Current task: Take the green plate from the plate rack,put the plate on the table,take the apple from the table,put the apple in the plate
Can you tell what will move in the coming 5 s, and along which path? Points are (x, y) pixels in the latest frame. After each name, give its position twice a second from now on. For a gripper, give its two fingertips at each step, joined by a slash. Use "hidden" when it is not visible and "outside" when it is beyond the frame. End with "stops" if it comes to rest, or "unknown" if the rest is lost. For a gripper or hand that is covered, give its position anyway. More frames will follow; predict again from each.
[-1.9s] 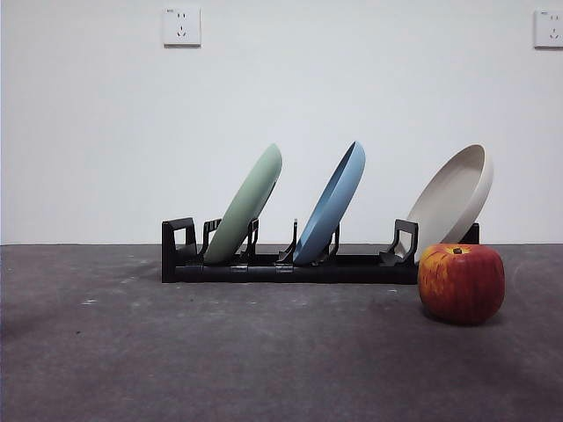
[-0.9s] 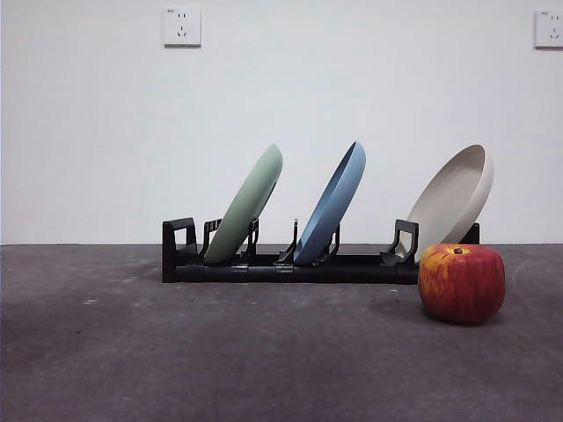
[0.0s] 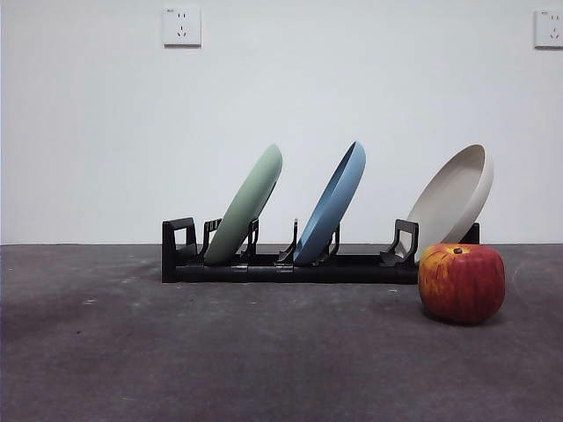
green plate: (244, 205) (244, 205) (244, 205) (244, 204) (246, 183) (238, 107) (210, 94) (258, 247) (272, 296) (280, 324) (280, 324)
left gripper: outside (159, 40)/(200, 3) (239, 135)/(286, 117) (252, 175)/(290, 170) (262, 153)/(271, 154) (253, 69)/(261, 70) (238, 58)/(244, 65) (283, 244)/(289, 257) (298, 278)/(308, 295) (331, 164)/(352, 178) outside

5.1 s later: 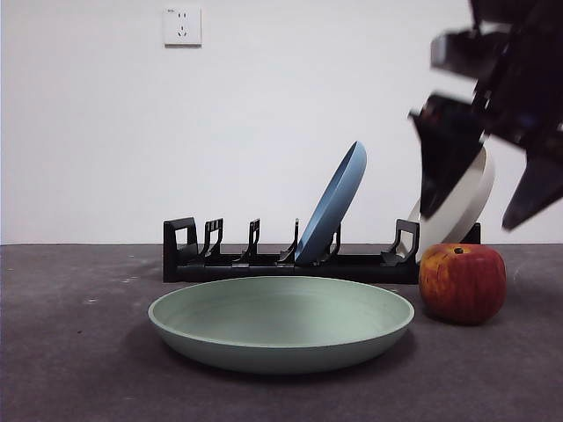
red apple: (461, 284) (461, 284) (457, 282) (359, 222) (313, 260) (305, 289) (301, 288) stops
right gripper: (426, 218)/(506, 229) (411, 280)/(505, 278) (419, 276)/(500, 270) (321, 209)/(401, 217) (272, 250)/(357, 250) (276, 225)/(366, 235) (346, 82)/(430, 106) (459, 10)/(520, 46) (524, 39)/(561, 89) (538, 55)/(561, 101) (539, 55)/(561, 101)

